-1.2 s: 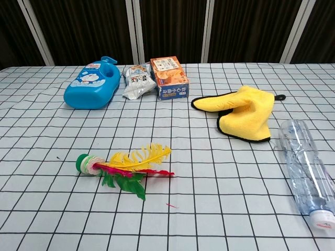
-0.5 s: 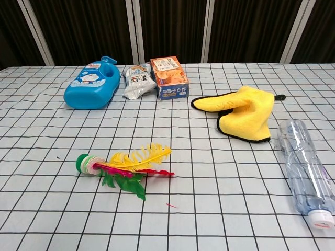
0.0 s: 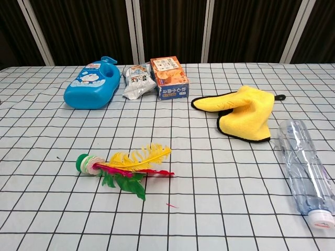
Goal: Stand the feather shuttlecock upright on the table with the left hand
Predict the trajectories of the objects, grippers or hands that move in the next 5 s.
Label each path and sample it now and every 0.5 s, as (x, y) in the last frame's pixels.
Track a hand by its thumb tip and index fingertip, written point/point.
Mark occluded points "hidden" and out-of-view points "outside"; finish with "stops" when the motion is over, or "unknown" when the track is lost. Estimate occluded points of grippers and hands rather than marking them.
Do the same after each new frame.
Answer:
colorful feather shuttlecock: (124, 168) (124, 168) (124, 168) (124, 168) (124, 168) (120, 165) (107, 145) (96, 123) (76, 124) (70, 127) (63, 125)
left robot hand: outside (75, 157)/(85, 140) (109, 175)/(115, 163) (115, 176)/(119, 169) (112, 172)/(115, 168) (112, 165)/(114, 163) (100, 141)/(104, 135) (79, 130)/(84, 118) (62, 126)/(65, 119) (55, 129)/(57, 123) (42, 146)/(51, 123)

